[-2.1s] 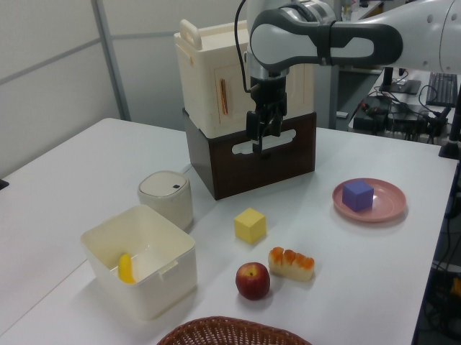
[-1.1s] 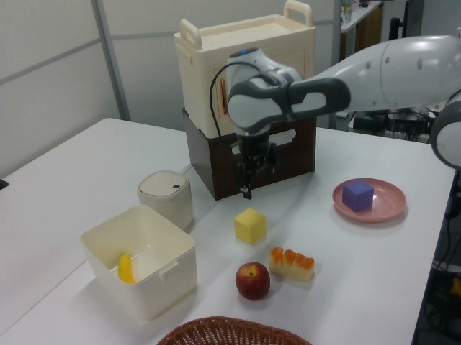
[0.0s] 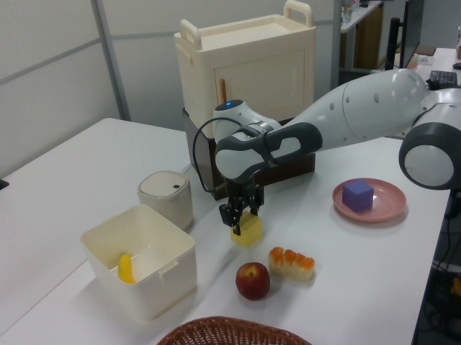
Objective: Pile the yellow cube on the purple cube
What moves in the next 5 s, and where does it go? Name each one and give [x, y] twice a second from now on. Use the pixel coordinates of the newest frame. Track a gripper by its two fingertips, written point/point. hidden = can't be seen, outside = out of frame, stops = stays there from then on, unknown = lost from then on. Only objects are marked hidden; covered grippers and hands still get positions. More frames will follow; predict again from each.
yellow cube: [246, 229] [277, 190] [321, 168] [356, 165] [367, 176] [379, 183] stops
gripper: [255, 222]/[238, 235] [280, 181]/[266, 191] [330, 157]/[317, 166] [362, 158]/[353, 168] [364, 155]/[352, 170] [342, 146]/[331, 162] [313, 137]/[302, 155] [317, 135]/[306, 153] [340, 112]/[325, 130] [384, 123]/[366, 138] [396, 145]/[376, 159]

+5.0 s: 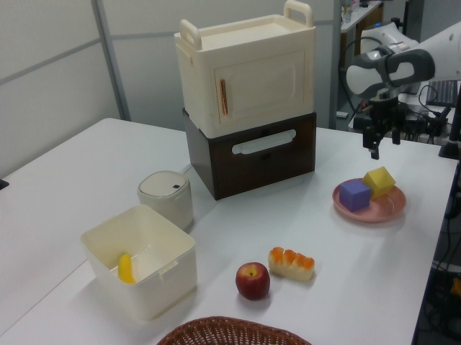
yellow cube: [379, 183] [379, 183] [379, 183] [375, 178] [370, 167] [360, 170] [349, 181] [334, 196] [314, 221] stops
gripper: [396, 145]/[377, 159] [387, 160]/[366, 171] [386, 170]/[366, 181] [380, 173]/[368, 179] [377, 155]/[365, 161] [361, 162]/[350, 168] [357, 170]/[346, 176] [362, 164]/[342, 175] [355, 157]/[336, 169] [327, 180]/[307, 191] [323, 204]/[303, 216]

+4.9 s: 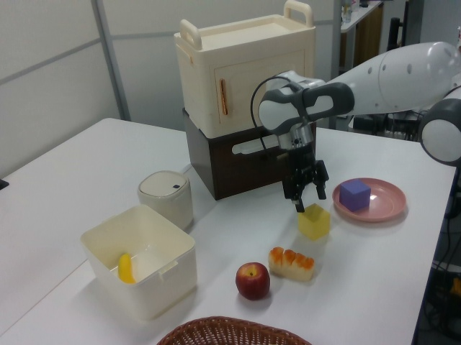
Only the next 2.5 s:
yellow cube: [314, 221] [313, 223] [326, 204] [354, 178] [357, 175] [357, 175]
gripper: [323, 199]/[303, 211] [322, 214]/[305, 225] [327, 185]/[315, 192] [363, 167]/[353, 174] [363, 169]/[353, 176] [363, 159]/[346, 170]

